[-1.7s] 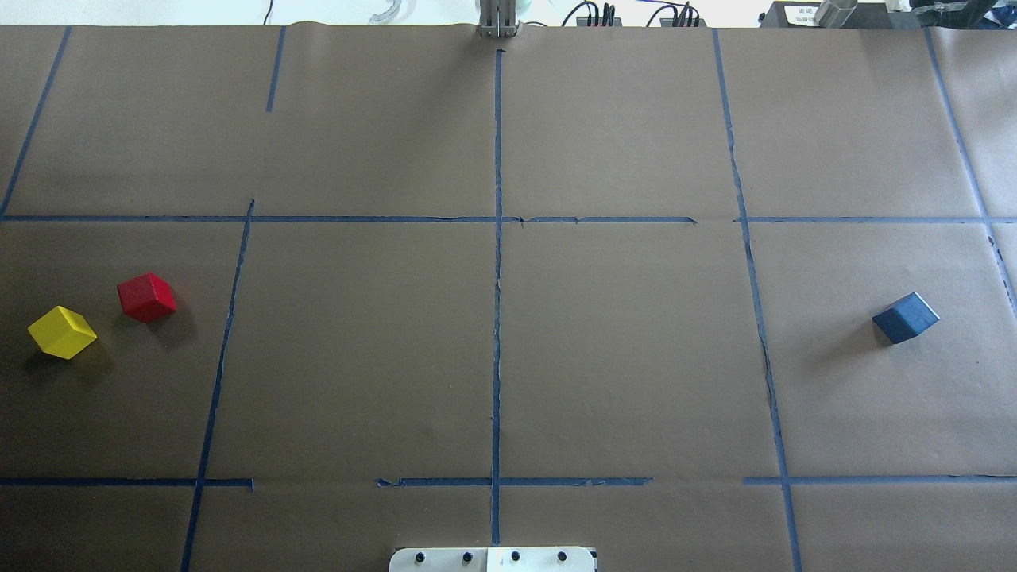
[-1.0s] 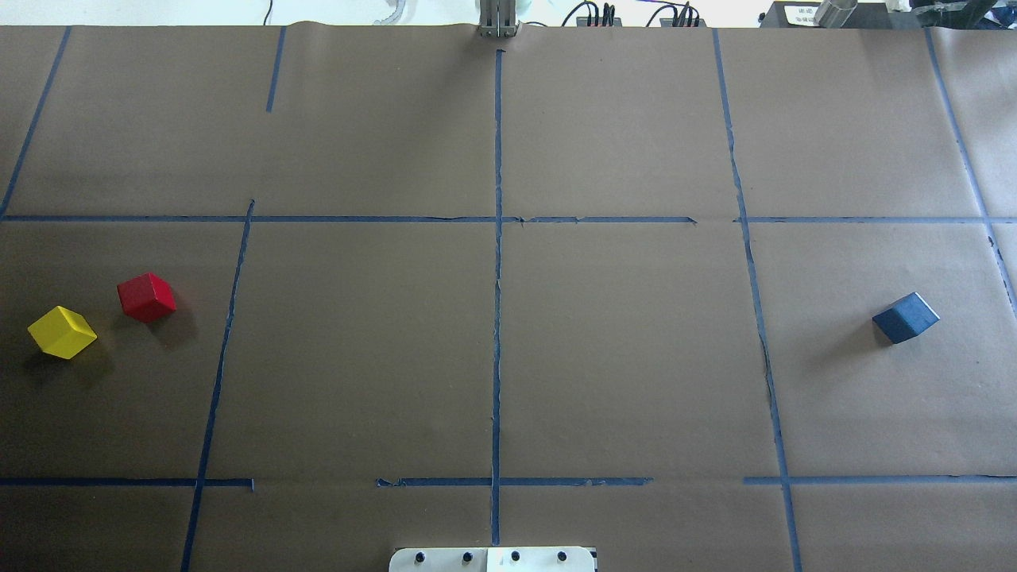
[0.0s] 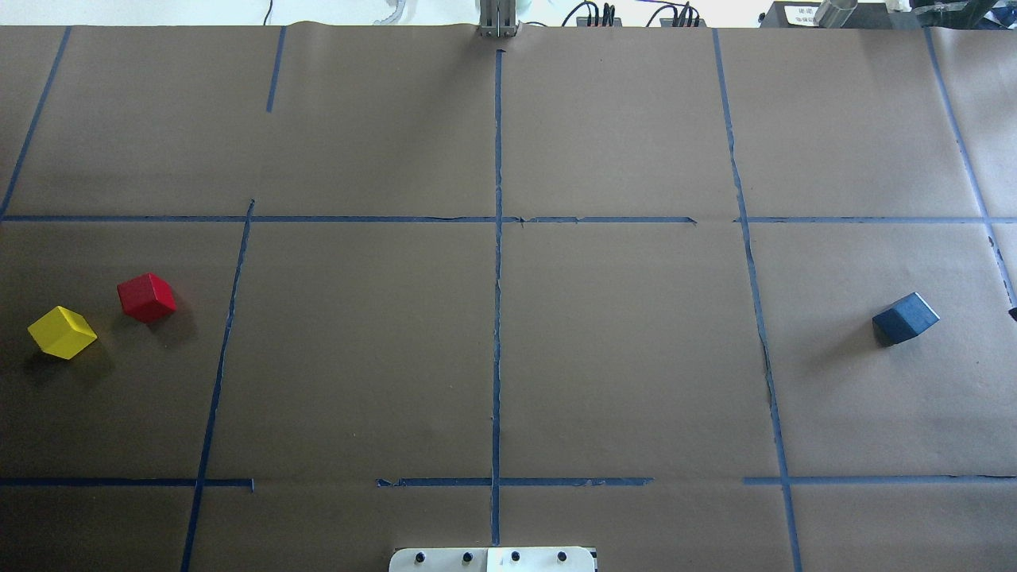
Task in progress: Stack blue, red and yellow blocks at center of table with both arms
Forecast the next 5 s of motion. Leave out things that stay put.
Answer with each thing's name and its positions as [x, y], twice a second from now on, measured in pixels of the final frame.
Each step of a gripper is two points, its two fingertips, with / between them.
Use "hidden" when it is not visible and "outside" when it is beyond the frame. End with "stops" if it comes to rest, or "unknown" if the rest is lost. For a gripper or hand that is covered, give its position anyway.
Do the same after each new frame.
blue block: [906, 318] [906, 318] [906, 318] [906, 318] [903, 317] [844, 309] [661, 287] [559, 286] [502, 290] [501, 297] [501, 299]
robot's right gripper: outside [942, 314]/[985, 288] [899, 314]/[940, 289] [890, 319]/[930, 295] [892, 319]/[916, 304] [824, 285]/[849, 271] [647, 278]/[679, 276] [512, 278]/[547, 279] [484, 281]/[519, 284] [489, 291]/[523, 293] [487, 291]/[521, 292]

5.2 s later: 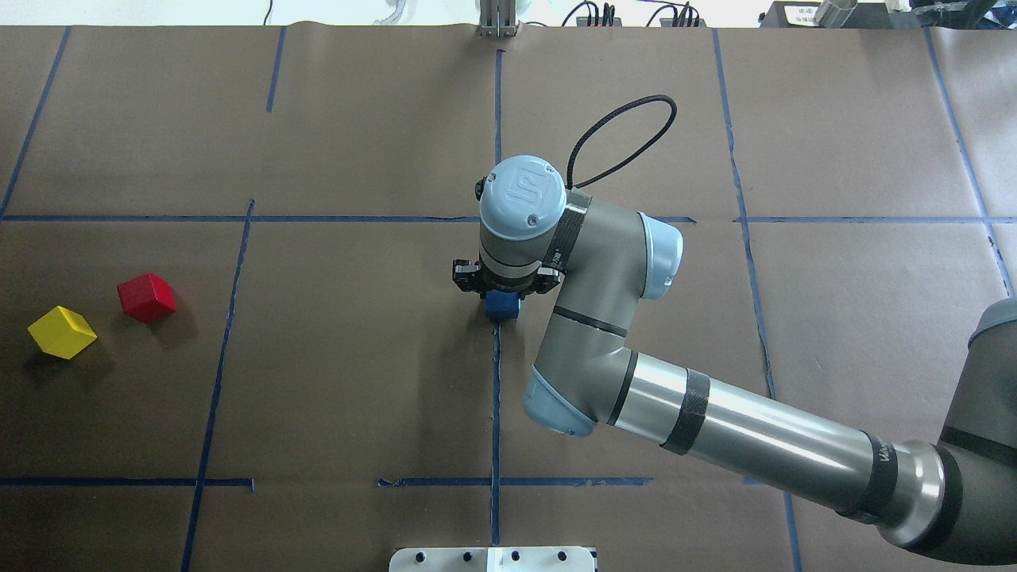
red block: [146, 297] [146, 297] [146, 297] [146, 297] [146, 297] [146, 297] [146, 297] [146, 297] [160, 294] [242, 285] [339, 286]
robot's left gripper: outside outside outside outside [47, 275]/[85, 311] [118, 267]/[143, 311] [131, 266]/[151, 312] [137, 278]/[155, 321] [145, 286]/[158, 312] [219, 270]/[242, 288] [358, 285]/[390, 292]
robot's right gripper: [487, 292]/[522, 293] [474, 290]/[530, 290] [485, 261]/[546, 263] [555, 248]/[617, 251] [607, 247]/[669, 250] [615, 249]/[677, 251] [614, 251]/[676, 252] [612, 252]/[674, 253] [615, 251]/[677, 252] [685, 241]/[749, 245] [804, 227]/[866, 224]

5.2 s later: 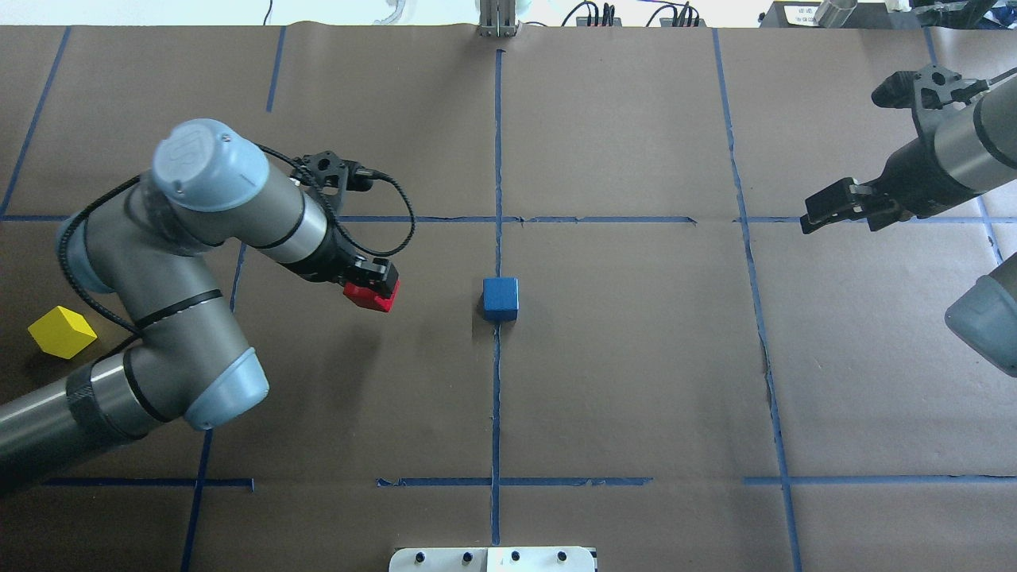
red block: [372, 289] [475, 307] [494, 294] [494, 294] [498, 289] stops
robot's left gripper: [399, 294]/[434, 298] [471, 307]/[509, 308] [475, 297]/[512, 296] [479, 293]/[515, 292] [486, 289]/[522, 289] [485, 284]/[521, 284] [483, 283]/[519, 283] [482, 284]/[518, 284] [481, 285]/[522, 285] [470, 286]/[532, 286] [386, 294]/[451, 303]

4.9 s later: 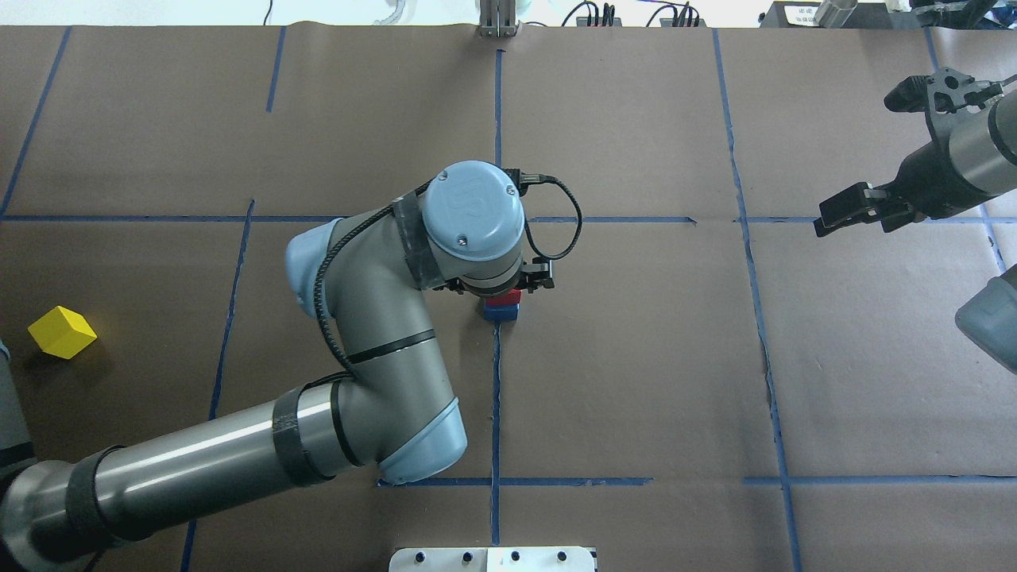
yellow block: [62, 332] hidden [62, 332] [62, 332] [62, 332] [62, 332] [62, 332] [62, 332] [71, 327] [117, 295] [256, 260]
robot's left gripper: [420, 292]/[484, 297] [280, 293]/[342, 314] [126, 274]/[181, 312] [58, 282]/[103, 314] [42, 290]/[86, 317] [37, 297]/[81, 322] [39, 302]/[83, 327] [44, 312]/[85, 337] [51, 326]/[76, 343] [112, 285]/[137, 300] [276, 250]/[311, 254]

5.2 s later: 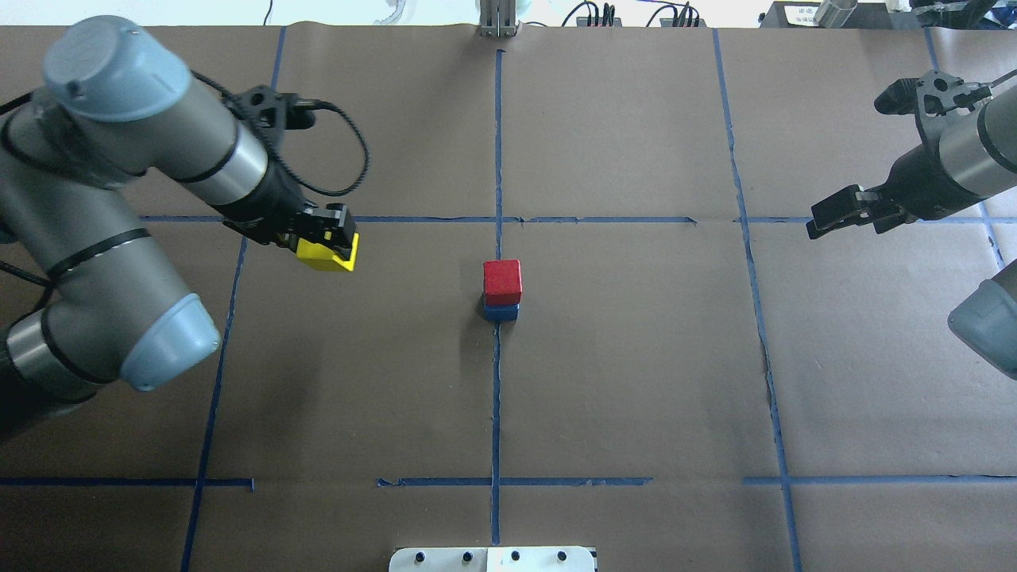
yellow block: [327, 249] [426, 253] [483, 256] [493, 259] [503, 263] stops
robot's left gripper: [336, 258]/[375, 258] [442, 268]/[482, 261] [473, 274]/[511, 267] [489, 279]/[528, 273] [488, 276]/[526, 271] [486, 274]/[524, 270] [478, 274]/[532, 267] [464, 262]/[533, 253] [316, 252]/[388, 256] [117, 224]/[183, 243] outside
robot's right gripper: [812, 232]/[873, 226] [816, 229]/[878, 223] [817, 228]/[879, 222] [817, 228]/[879, 222] [818, 228]/[880, 223] [817, 228]/[880, 223] [816, 229]/[879, 223] [817, 228]/[879, 223] [875, 200]/[939, 193] outside outside

